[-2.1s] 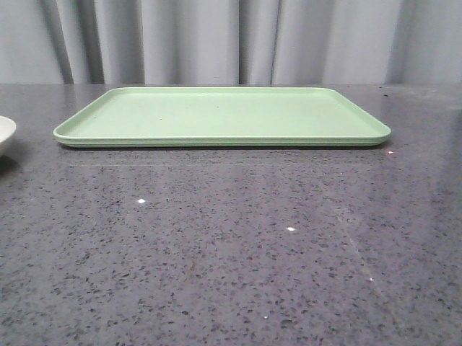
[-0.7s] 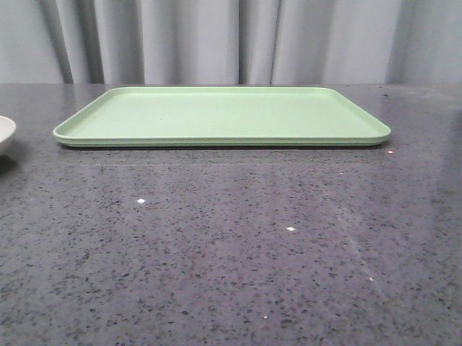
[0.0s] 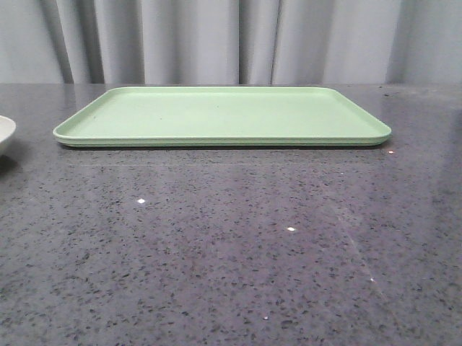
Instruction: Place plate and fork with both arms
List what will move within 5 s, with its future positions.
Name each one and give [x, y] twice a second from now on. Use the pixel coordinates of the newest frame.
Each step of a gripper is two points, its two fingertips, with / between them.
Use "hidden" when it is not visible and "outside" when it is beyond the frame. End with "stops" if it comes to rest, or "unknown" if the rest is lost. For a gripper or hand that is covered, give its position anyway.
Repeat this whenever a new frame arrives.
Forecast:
pale pink plate: [6, 134] [5, 134] [5, 134] [5, 134] [5, 134] [6, 133] [9, 132] [15, 107] [24, 44] [85, 13] [189, 44]
robot's left gripper: outside outside outside outside outside outside outside outside outside outside [126, 6]/[127, 5]

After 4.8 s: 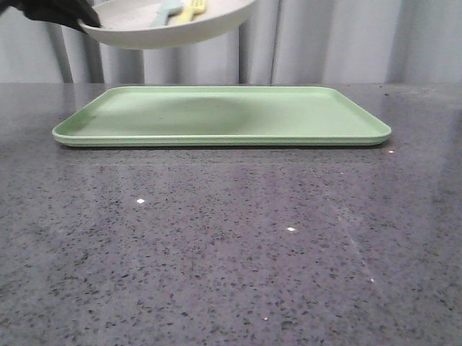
pale pink plate: [167, 22] [222, 76] [221, 92] [219, 98] [217, 104] [216, 108] stops
yellow fork: [191, 12] [234, 73] [232, 90] [231, 96] [230, 102] [230, 106] stops
light blue spoon: [165, 13] [212, 74] [212, 90] [210, 96] [209, 101] stops
robot's left gripper: outside [143, 36]/[145, 35] [145, 52]/[147, 51] [140, 60]/[142, 58] [137, 64]/[145, 58] [125, 56]/[154, 32] outside outside outside stops

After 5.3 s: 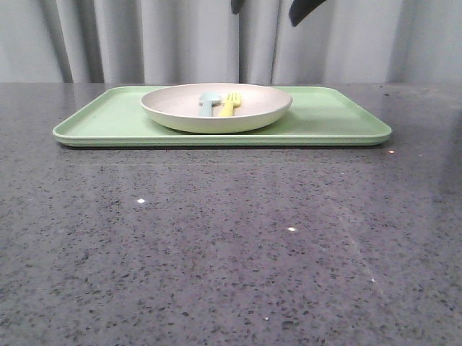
yellow fork: [230, 106] [230, 106] [230, 106] [230, 106] [230, 106] [231, 106] [237, 106] [240, 106] [258, 78] [315, 41] [332, 77]
robot's right gripper: [234, 1]/[280, 17] [213, 60]/[256, 71] [209, 88]/[252, 94] [214, 88]/[256, 92] [212, 85]/[254, 90] [213, 104]/[254, 108] [214, 109]/[251, 111] [227, 109]/[239, 110] [233, 85]/[246, 86] [305, 29]/[318, 30] [314, 86]/[327, 86]

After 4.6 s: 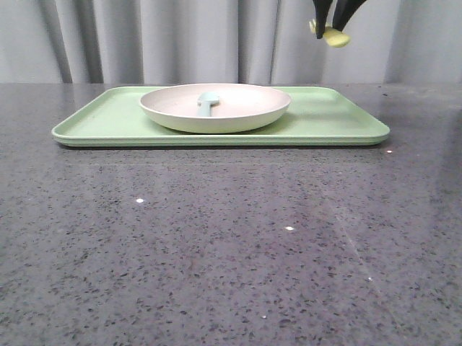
yellow fork: [331, 35] [332, 87] [333, 113] [333, 117] stops
robot's right gripper: [310, 34]/[323, 34] [316, 93]/[328, 93] [317, 112]/[330, 112] [312, 112]/[334, 112] [320, 69]/[349, 69] [432, 2]/outside outside outside outside stops

